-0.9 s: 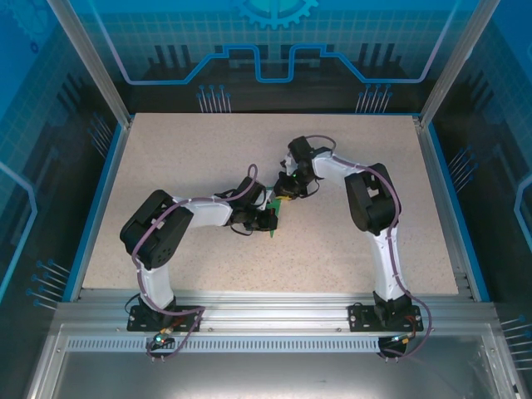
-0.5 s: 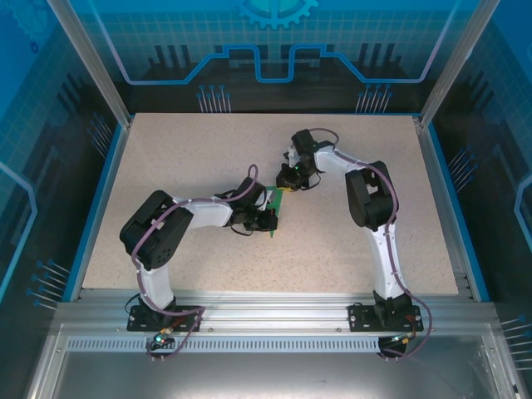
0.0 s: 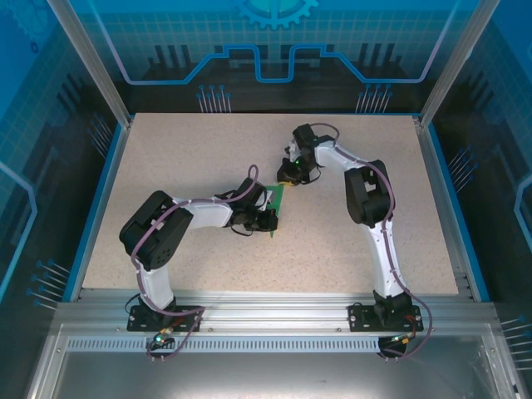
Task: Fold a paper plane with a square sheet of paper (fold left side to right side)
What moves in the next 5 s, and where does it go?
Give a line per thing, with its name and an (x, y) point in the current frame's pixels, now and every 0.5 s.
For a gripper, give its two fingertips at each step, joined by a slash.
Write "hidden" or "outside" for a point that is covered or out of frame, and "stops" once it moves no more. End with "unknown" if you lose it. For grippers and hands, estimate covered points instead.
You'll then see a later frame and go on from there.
green paper plane: (272, 205) (272, 204) (271, 206) (271, 207) (270, 208) (271, 207) (272, 206) (275, 207) (282, 210) (289, 214) (293, 216)
robot's left gripper: (275, 228)/(275, 228) (275, 227)/(275, 228) (275, 228)/(275, 228) (272, 232)/(272, 232) (266, 252)/(267, 252) (241, 222)/(252, 222) (215, 205)/(233, 200) (212, 202)/(231, 198) (213, 199)/(232, 195) (208, 198)/(235, 193) (209, 195)/(238, 190)
robot's right gripper: (279, 183)/(282, 184) (294, 173)/(297, 174) (274, 195)/(277, 196) (274, 201)/(277, 202) (275, 199)/(277, 200) (278, 187)/(289, 189) (273, 203)/(288, 202) (277, 205)/(277, 205) (300, 216)/(303, 217) (298, 213)/(313, 213) (289, 231)/(303, 230)

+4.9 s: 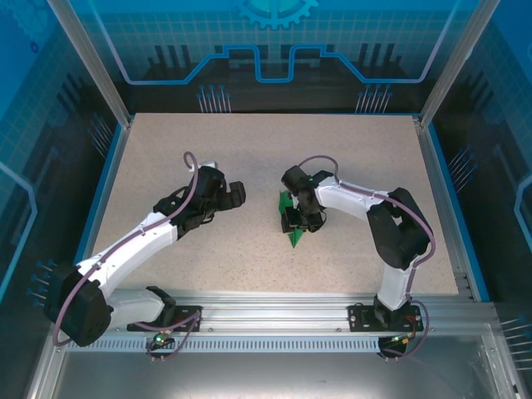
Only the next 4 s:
green paper plane: (293, 216) (291, 214) (292, 180) stops
robot's left gripper: (208, 195)/(238, 190) (209, 195)/(238, 190) (209, 195)/(239, 192) (210, 197)/(239, 194) (208, 190)/(237, 186) (165, 186)/(194, 174) (164, 191)/(193, 185) (169, 193)/(197, 191) (169, 189)/(196, 187)
robot's right gripper: (288, 231)/(304, 230) (293, 227)/(294, 227) (294, 193)/(294, 193) (294, 196)/(298, 196) (297, 181)/(313, 179) (349, 180)/(381, 182) (349, 192)/(378, 191) (342, 189)/(370, 184) (342, 186)/(370, 181)

